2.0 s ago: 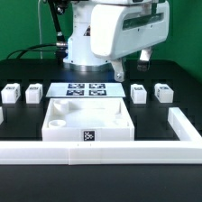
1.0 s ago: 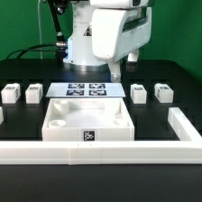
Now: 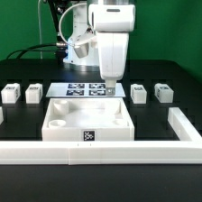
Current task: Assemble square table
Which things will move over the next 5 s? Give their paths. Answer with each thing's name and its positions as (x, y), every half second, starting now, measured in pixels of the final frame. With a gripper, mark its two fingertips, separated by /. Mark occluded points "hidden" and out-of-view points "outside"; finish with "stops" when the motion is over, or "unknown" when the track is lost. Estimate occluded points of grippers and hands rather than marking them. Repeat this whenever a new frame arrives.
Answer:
white square tabletop: (88, 119) (88, 119) (88, 119) (88, 119) (88, 119) (88, 119) (89, 119) (100, 121) (119, 124) (134, 128) (138, 129)
gripper: (110, 94)/(108, 83) (108, 96)/(106, 86) (96, 103)/(92, 92) (93, 109)/(89, 97) (92, 113)/(88, 101) (90, 109)/(89, 105) (89, 107)/(89, 106) (99, 108)/(99, 107) (121, 112)/(121, 111) (134, 115)/(133, 114) (134, 117)/(132, 112)

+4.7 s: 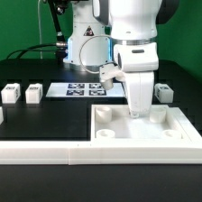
gripper: (134, 115)/(133, 114) (134, 119)/(132, 111) (135, 122)/(131, 109) (137, 95)/(142, 87) (136, 93)/(145, 86) (137, 86)/(161, 82) (139, 86)/(167, 82) (162, 80)/(188, 78) (158, 79)/(184, 78) (150, 77)/(176, 76) (152, 79)/(178, 77)

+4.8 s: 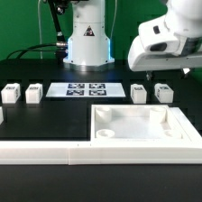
white table leg: (164, 93) (164, 93) (164, 93) (164, 93) (164, 93) (164, 93) (166, 88) (167, 76) (170, 74) (173, 72) (173, 73)
gripper: (153, 78)/(179, 77) (152, 80)/(178, 78) (152, 80)/(177, 78) (155, 83)/(180, 81) (153, 90)/(177, 89) (156, 92)/(173, 91) (159, 92)/(169, 91) (160, 75)/(172, 74) (161, 78)/(173, 77) (166, 68)/(179, 67) (164, 71)/(178, 69)

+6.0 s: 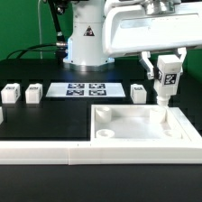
white table leg: (167, 79) (167, 80) (174, 93) (174, 101) (175, 106) (176, 110) (175, 112) (174, 113) (171, 113) stops
gripper: (158, 77)/(173, 75) (157, 78)/(173, 76) (163, 91)/(179, 89) (163, 99)/(180, 97) (166, 104)/(182, 102) (166, 109)/(181, 107) (164, 112)/(180, 110) (164, 112)/(180, 110) (155, 114)/(187, 110) (153, 114)/(188, 110) (149, 98)/(186, 94)

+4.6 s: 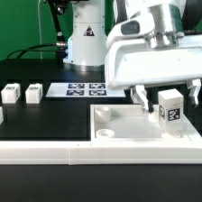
gripper: (152, 108)/(188, 104) (149, 98)/(186, 94) (149, 101)/(186, 93) (152, 102)/(188, 94) (155, 105)/(184, 99) (162, 104)/(178, 100) (163, 103)/(181, 101) (165, 101)/(181, 103) (167, 100)/(180, 105) (160, 100)/(189, 107) (157, 103)/(197, 104)

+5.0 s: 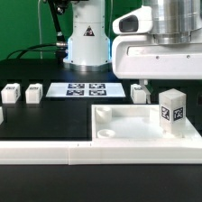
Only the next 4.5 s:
gripper: (157, 103)/(197, 104) (156, 106)/(196, 102) (158, 109)/(193, 99) (167, 106)/(183, 102) (166, 106)/(182, 103) (163, 106)/(181, 105) (165, 104)/(180, 107) (167, 103)/(179, 108) (163, 103)/(194, 110) (154, 106)/(194, 107)

